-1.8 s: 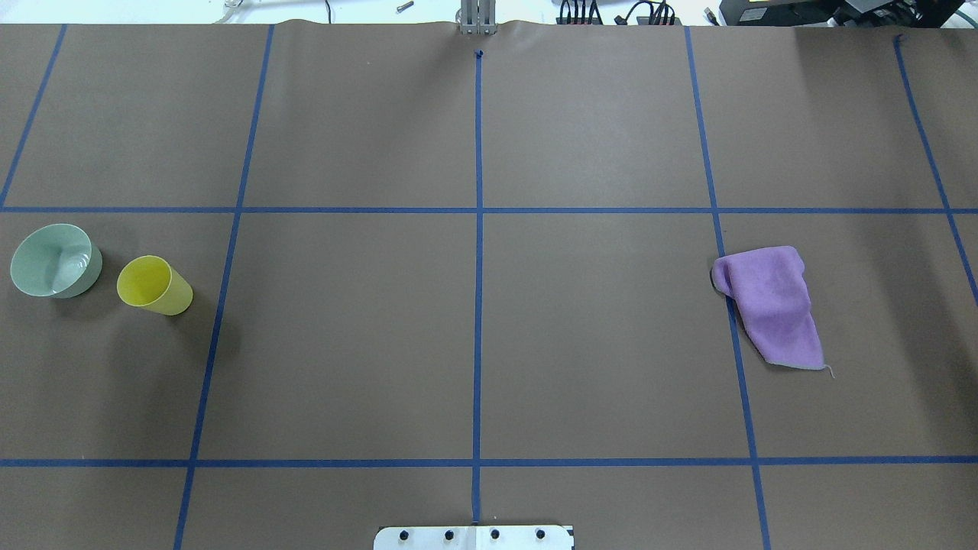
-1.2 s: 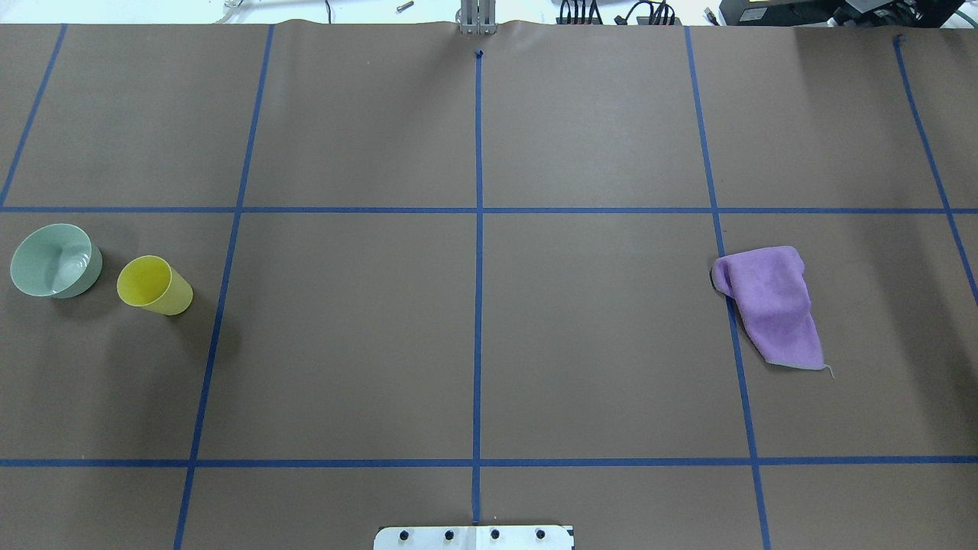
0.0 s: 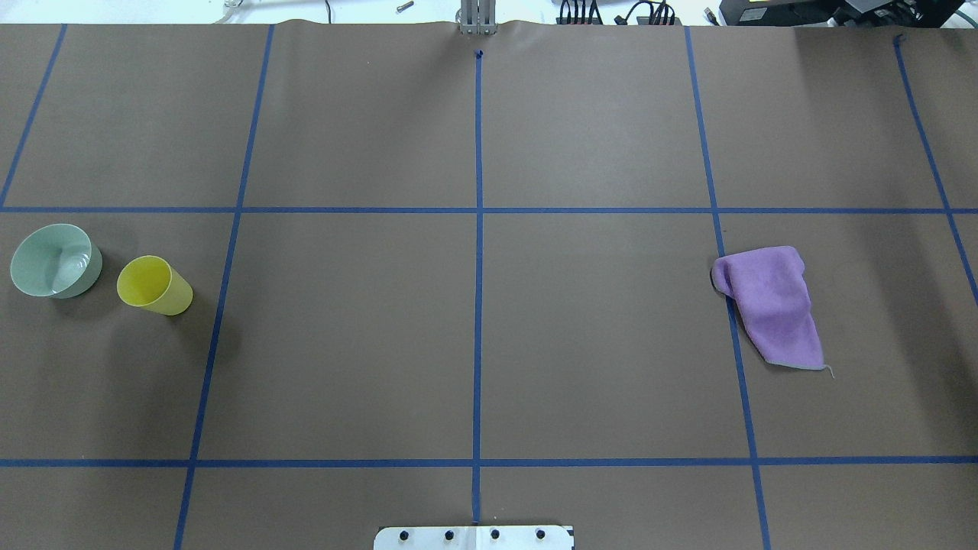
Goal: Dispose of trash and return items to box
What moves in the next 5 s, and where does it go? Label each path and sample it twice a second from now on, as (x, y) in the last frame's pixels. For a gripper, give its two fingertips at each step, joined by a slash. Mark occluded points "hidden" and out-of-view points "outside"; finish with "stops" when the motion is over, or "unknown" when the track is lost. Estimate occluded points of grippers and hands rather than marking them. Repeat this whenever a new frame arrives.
pale green bowl: (57, 261) (57, 261) (57, 261) (57, 261) (57, 261) (57, 261) (58, 266) (25, 233) (3, 211) hidden hidden
left gripper: outside outside outside outside (47, 254)/(0, 267) (43, 267)/(6, 275) (32, 275)/(21, 277) outside outside outside outside
right gripper: outside outside outside outside outside outside outside outside (846, 245)/(906, 237) (783, 273)/(839, 258) (775, 295)/(821, 282)

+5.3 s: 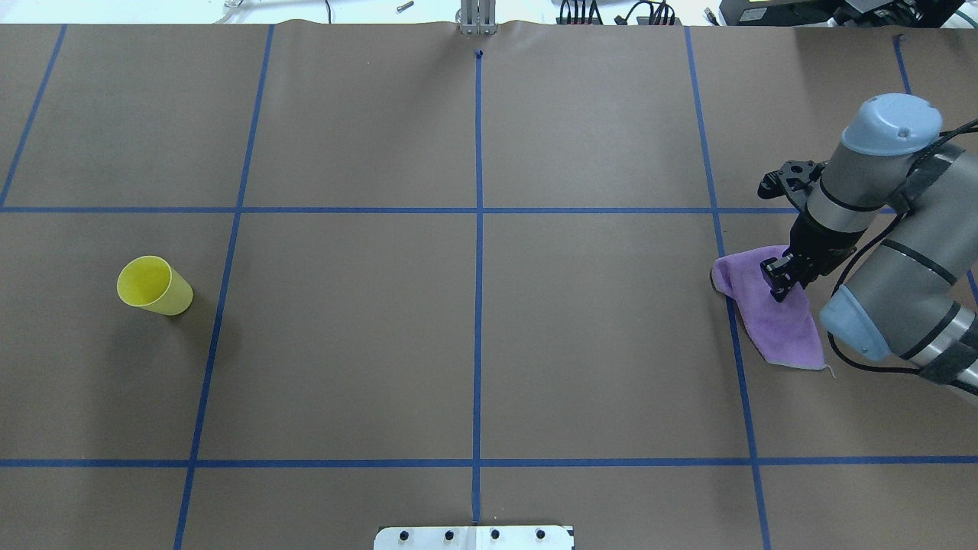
purple cloth: (773, 304) (755, 280) (753, 233) (829, 177) (948, 147) hidden hidden hidden hidden hidden hidden
left gripper: outside outside outside outside outside outside outside (78, 199)/(16, 224) (105, 219)/(44, 240) (133, 251)/(72, 268) (139, 269)/(85, 281)
right gripper: (778, 296)/(790, 292) (767, 268)/(775, 264) (780, 218)/(788, 215) (830, 170)/(839, 168) outside outside outside outside outside outside outside

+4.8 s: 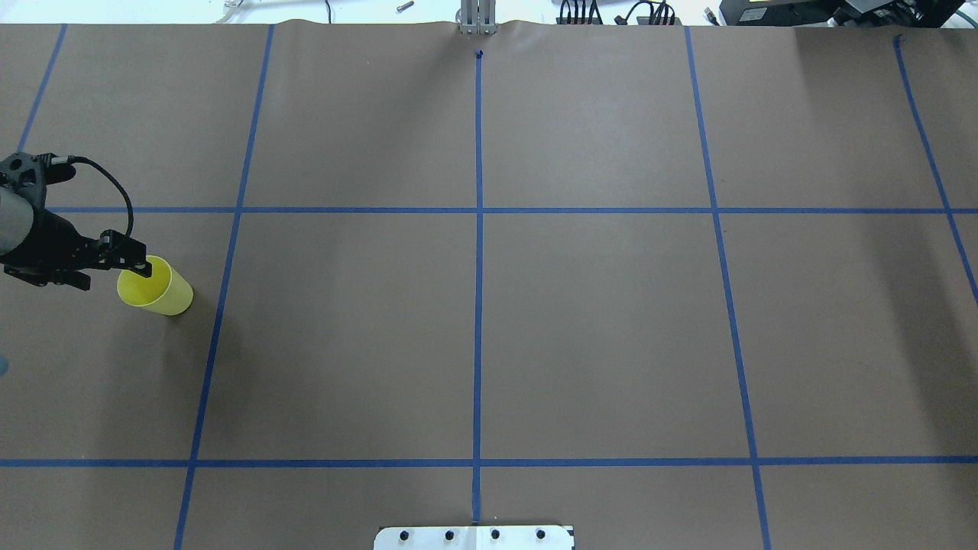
yellow cup: (154, 286) (134, 275) (114, 264) (93, 254) hidden hidden hidden hidden hidden hidden hidden
left gripper: (150, 270)/(89, 284) (124, 267)/(79, 277) (98, 263)/(70, 270) (72, 260)/(61, 263) outside outside outside outside outside outside outside

